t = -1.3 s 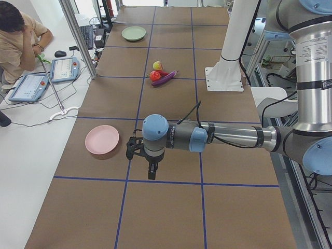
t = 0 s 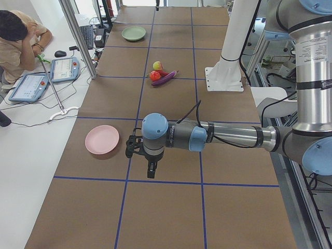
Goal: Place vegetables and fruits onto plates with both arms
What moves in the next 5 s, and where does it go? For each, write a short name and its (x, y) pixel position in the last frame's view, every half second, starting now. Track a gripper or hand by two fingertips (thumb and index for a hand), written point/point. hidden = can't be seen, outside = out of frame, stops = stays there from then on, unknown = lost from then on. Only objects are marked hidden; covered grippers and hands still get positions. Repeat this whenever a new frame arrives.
yellow-pink peach: (158, 66) (158, 66) (158, 66) (158, 66) (158, 66) (158, 66) (154, 62) (150, 59) (145, 51) (139, 41) (133, 31)
hand on the left: (26, 31)/(27, 25) (24, 31)/(27, 25) (23, 30)/(28, 25) (23, 29)/(29, 24) (26, 27)/(31, 21) (28, 25)/(34, 18) (28, 28)/(29, 23) (27, 31)/(25, 28) (28, 32)/(27, 31) (29, 32)/(32, 32) (30, 31)/(38, 34)
robot's right gripper: (158, 12)/(157, 9) (150, 24)/(149, 22) (150, 46)/(149, 41) (155, 61)/(154, 54) (159, 67)/(158, 60) (160, 69)/(158, 61) (159, 69)/(158, 63) (155, 65)/(154, 59) (140, 49)/(140, 44) (132, 38)/(131, 34) (134, 32)/(133, 28)

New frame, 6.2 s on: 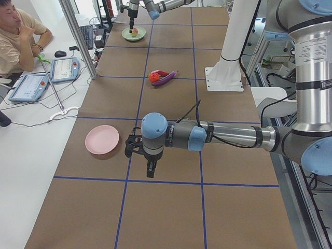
round red fruit: (154, 77) (154, 77) (154, 77) (154, 77) (154, 77) (154, 77) (143, 65) (132, 53) (131, 41) (132, 33) (135, 33)
hand on the left: (19, 27)/(19, 22) (18, 25)/(18, 19) (17, 23)/(17, 16) (17, 24)/(19, 17) (18, 24)/(21, 19) (21, 21)/(21, 14) (20, 22)/(19, 15) (19, 23)/(17, 15) stops
robot's right gripper: (131, 35)/(131, 30) (135, 57)/(137, 51) (145, 71)/(146, 64) (152, 78)/(152, 70) (153, 79)/(153, 72) (153, 80)/(153, 73) (146, 73)/(146, 68) (131, 55)/(131, 50) (129, 40)/(128, 35) (134, 35)/(132, 30) (136, 34)/(134, 29)

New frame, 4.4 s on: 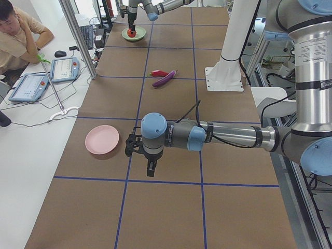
round red fruit: (131, 33) (134, 33) (137, 33) (140, 33) stops
hand on the left: (19, 23)/(16, 15) (18, 23)/(16, 16) (18, 24)/(15, 16) (17, 24)/(15, 17) (18, 24)/(15, 17) (18, 24)/(16, 17) (17, 23)/(15, 17) (15, 21)/(14, 16) (13, 21)/(13, 15) (14, 20)/(14, 14) (19, 18)/(23, 14)
robot's left gripper: (151, 173)/(155, 154) (151, 173)/(155, 154) (149, 171)/(153, 153) (124, 156)/(133, 140) (114, 143)/(122, 128) (116, 130)/(123, 117) (126, 118)/(131, 106) (146, 98)/(147, 88) (156, 87)/(151, 78) (160, 86)/(155, 79) (160, 87)/(158, 84)
robot's right gripper: (133, 35)/(131, 30) (136, 34)/(134, 30) (135, 33)/(133, 28) (133, 26)/(132, 22) (141, 16)/(140, 13) (155, 12)/(154, 8) (158, 7)/(157, 3) stops

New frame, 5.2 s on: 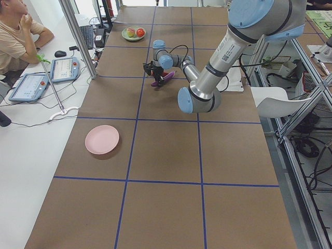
purple eggplant: (164, 79) (146, 95) (128, 111) (114, 125) (105, 135) (100, 141) (102, 140) stops
robot's left gripper: (159, 87)/(157, 84) (146, 83)/(145, 80) (119, 101)/(122, 98) (97, 125)/(102, 122) (92, 131)/(98, 129) (90, 128)/(100, 124) (95, 111)/(104, 102) (121, 86)/(122, 77) (146, 73)/(147, 65) (156, 76)/(157, 68) (156, 76)/(158, 72)

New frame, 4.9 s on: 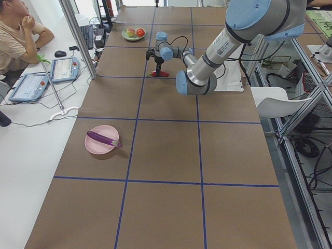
red chili pepper: (159, 74) (143, 79) (128, 84) (113, 96) (101, 121) (96, 140) (96, 145) stops
robot's left gripper: (157, 77)/(159, 71) (151, 73)/(152, 70) (133, 74)/(135, 71) (105, 96)/(109, 94) (92, 125)/(97, 122) (88, 132)/(99, 127) (88, 128)/(100, 122) (86, 131)/(97, 120) (104, 155)/(112, 139) (131, 170)/(137, 153) (144, 179)/(150, 160)

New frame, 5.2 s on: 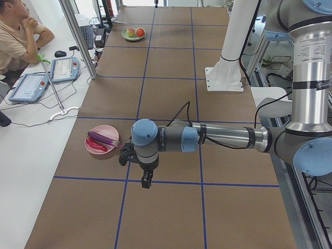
hand on the left: (23, 21)/(29, 17) (22, 20)/(27, 16) (21, 19)/(25, 15) (20, 19)/(24, 15) stops
robot's left gripper: (148, 184)/(154, 166) (150, 186)/(153, 167) (150, 181)/(152, 162) (149, 179)/(152, 160) (148, 177)/(151, 158) stops
robot's right gripper: (157, 9)/(156, 5) (157, 9)/(156, 5) (157, 9)/(156, 4) (158, 9)/(157, 5) (160, 10)/(159, 6) (163, 11)/(163, 6) stops

